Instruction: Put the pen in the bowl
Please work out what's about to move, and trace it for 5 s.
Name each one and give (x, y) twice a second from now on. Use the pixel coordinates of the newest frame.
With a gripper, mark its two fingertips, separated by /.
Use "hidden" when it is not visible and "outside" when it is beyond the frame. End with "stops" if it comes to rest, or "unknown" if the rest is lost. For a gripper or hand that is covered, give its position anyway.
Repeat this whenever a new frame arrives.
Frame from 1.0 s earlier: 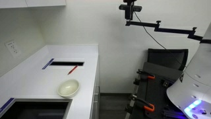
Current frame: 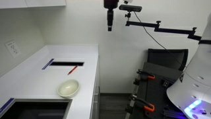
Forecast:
red pen: (73, 70) (73, 70) (73, 70) (73, 70) (73, 70) (73, 70) (73, 70) (73, 70) (68, 69) (62, 68) (61, 73)
gripper: (110, 24)/(110, 30) (80, 38)/(83, 46) (73, 45)/(79, 51) (73, 50)/(81, 56) (73, 60)/(80, 63) (70, 66)/(77, 68) (68, 69)/(75, 71) (70, 71)/(73, 72) (70, 71)/(71, 72) (58, 67)/(60, 67) (57, 76)/(58, 76)

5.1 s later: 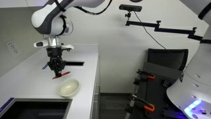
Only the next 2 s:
red pen: (61, 75) (69, 79) (67, 83) (64, 88) (62, 91)
gripper: (58, 77)/(60, 77) (66, 81)/(68, 80) (65, 84)/(68, 83) (62, 90)/(65, 89) (58, 89)/(63, 88)

